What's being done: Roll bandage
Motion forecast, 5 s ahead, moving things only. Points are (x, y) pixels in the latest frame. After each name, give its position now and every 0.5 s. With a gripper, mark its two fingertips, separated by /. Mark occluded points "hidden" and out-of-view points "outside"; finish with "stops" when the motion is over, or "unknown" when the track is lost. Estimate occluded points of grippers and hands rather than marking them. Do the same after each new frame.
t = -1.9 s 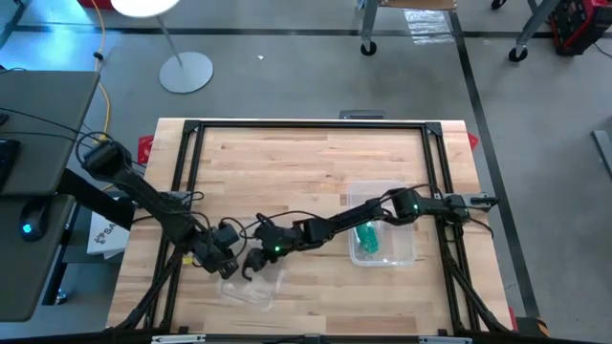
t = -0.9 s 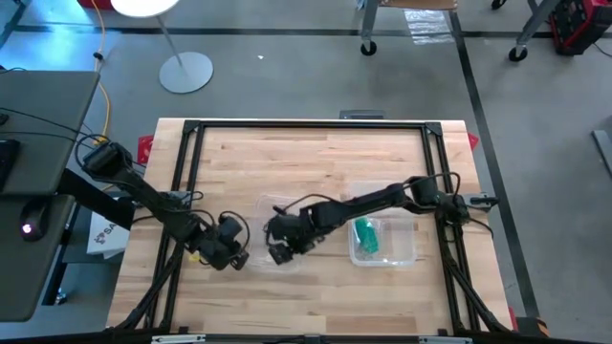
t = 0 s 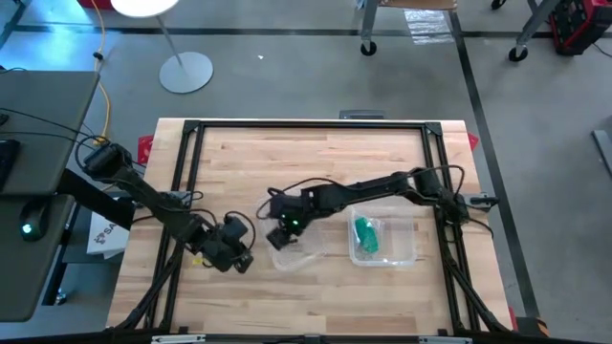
clear lid with black handle: (292, 232) (292, 232) (292, 232) (290, 234) (287, 239) (282, 242) (274, 249) (269, 250) (255, 254) (255, 254) (265, 253)
robot's left gripper: (248, 253)/(248, 253) (244, 237)/(244, 237) (245, 238)/(245, 238) (246, 238)/(246, 238) (245, 239)/(245, 239) (242, 239)/(242, 239) (237, 241)/(237, 241) (234, 241)/(234, 241) (236, 251)/(236, 251) (237, 256)/(237, 256) (246, 259)/(246, 259)
robot's right gripper: (279, 244)/(289, 235) (272, 236)/(284, 231) (275, 231)/(288, 225) (271, 233)/(283, 228) (267, 243)/(278, 237) (262, 247)/(273, 241) (254, 256)/(263, 248) (253, 258)/(261, 250) (246, 257)/(253, 250) (246, 260)/(253, 253) (250, 263)/(258, 256)

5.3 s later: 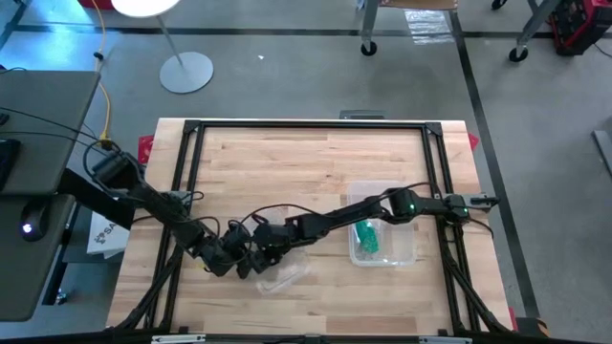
clear lid with black handle: (271, 252) (268, 251) (269, 250) (274, 247) (279, 245) (279, 245) (279, 244) (279, 243) (279, 241) (278, 241) (270, 246)
robot's left gripper: (252, 254)/(252, 254) (253, 256)/(253, 256) (236, 258)/(236, 258) (250, 255)/(250, 255) (253, 257)/(253, 257) (252, 260)/(252, 260) (251, 259)/(251, 259) (253, 253)/(253, 253) (257, 243)/(257, 243) (261, 240)/(261, 240) (256, 252)/(256, 252)
robot's right gripper: (253, 266)/(262, 260) (260, 254)/(269, 245) (253, 258)/(262, 251) (268, 256)/(276, 247) (263, 260)/(270, 251) (266, 259)/(271, 251) (268, 254)/(271, 247) (267, 251)/(271, 244) (265, 249)/(269, 242) (266, 249)/(269, 242) (261, 259)/(264, 253)

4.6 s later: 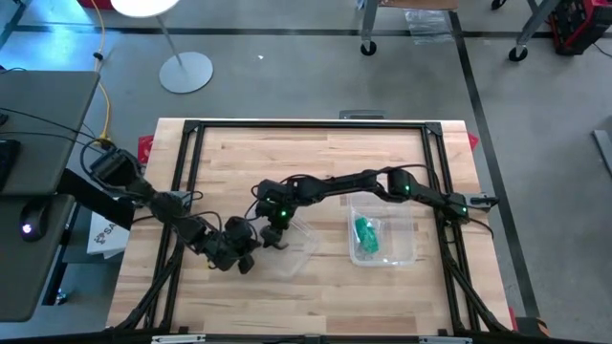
clear lid with black handle: (277, 242) (268, 247) (258, 250) (250, 245) (247, 246) (250, 243) (253, 220) (304, 216) (368, 218) (373, 220) (378, 221)
robot's left gripper: (260, 243)/(260, 243) (256, 249)/(256, 249) (261, 241)/(261, 241) (262, 244)/(262, 244) (244, 227)/(244, 227) (235, 221)/(235, 221) (235, 205)/(235, 205) (217, 158)/(217, 158) (222, 158)/(222, 158) (237, 169)/(237, 169) (255, 174)/(255, 174)
robot's right gripper: (265, 250)/(269, 244) (260, 260)/(264, 253) (257, 263)/(260, 256) (260, 261)/(263, 252) (252, 255)/(255, 242) (249, 250)/(253, 238) (255, 229)/(256, 228) (320, 188)/(321, 188) (366, 210)/(367, 210) (384, 213)/(385, 213) (388, 211)/(388, 211)

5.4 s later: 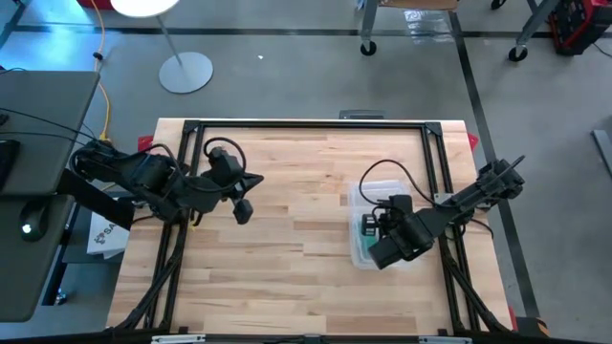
clear lid with black handle: (382, 223) (382, 223) (382, 224) (380, 223) (375, 220) (385, 214) (386, 214) (386, 214) (408, 209) (401, 207) (376, 190)
clear plastic box: (382, 225) (382, 225) (382, 225) (380, 224) (375, 222) (385, 215) (386, 215) (386, 215) (407, 210) (401, 209) (376, 192)
green bandage roll: (367, 237) (367, 237) (367, 238) (365, 236) (361, 232) (371, 228) (371, 228) (371, 228) (392, 223) (386, 222) (362, 205)
robot's left gripper: (261, 176)/(261, 176) (261, 176)/(261, 176) (269, 184)/(269, 184) (350, 208)/(350, 208) (362, 211)/(362, 211) (341, 181)/(341, 181) (332, 182)/(332, 182) (321, 194)/(321, 194) (320, 197)/(320, 197) (319, 196)/(319, 196) (301, 178)/(301, 178)
robot's right gripper: (386, 218)/(389, 218) (378, 224)/(384, 225) (383, 217)/(396, 216) (393, 219)/(403, 214) (394, 232)/(402, 228) (397, 208)/(405, 203) (373, 212)/(378, 207) (376, 209)/(381, 205) (397, 199)/(400, 198) (410, 211)/(410, 211) (367, 199)/(367, 199)

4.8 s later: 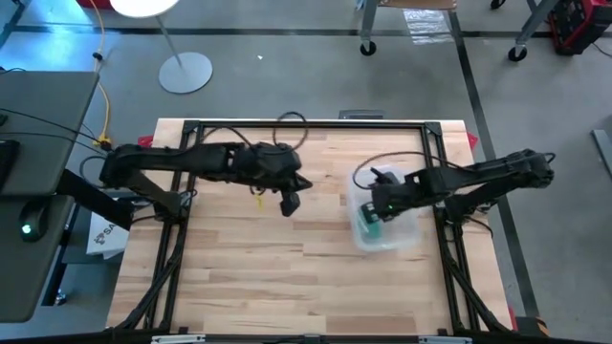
clear lid with black handle: (382, 207) (366, 163) (362, 154) stops
clear plastic box: (382, 209) (366, 167) (362, 159) stops
green bandage roll: (368, 222) (353, 181) (350, 173) stops
robot's left gripper: (311, 187)/(311, 187) (284, 162)/(284, 162) (265, 158)/(265, 158) (211, 133)/(211, 133) (178, 125)/(178, 125) (208, 141)/(208, 141) (228, 150)/(228, 150) (236, 160)/(236, 160) (240, 167)/(240, 167) (245, 175)/(245, 175) (228, 156)/(228, 156)
robot's right gripper: (379, 214)/(379, 214) (358, 159)/(358, 159) (361, 155)/(361, 155) (421, 171)/(421, 171) (459, 154)/(459, 154) (464, 152)/(464, 152) (447, 163)/(447, 163) (424, 170)/(424, 170) (405, 184)/(405, 184) (395, 195)/(395, 195) (393, 196)/(393, 196)

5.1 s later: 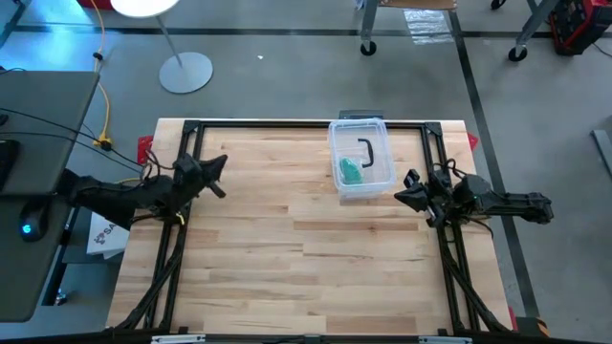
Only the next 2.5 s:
robot's left gripper: (227, 156)/(227, 156) (242, 202)/(242, 202) stops

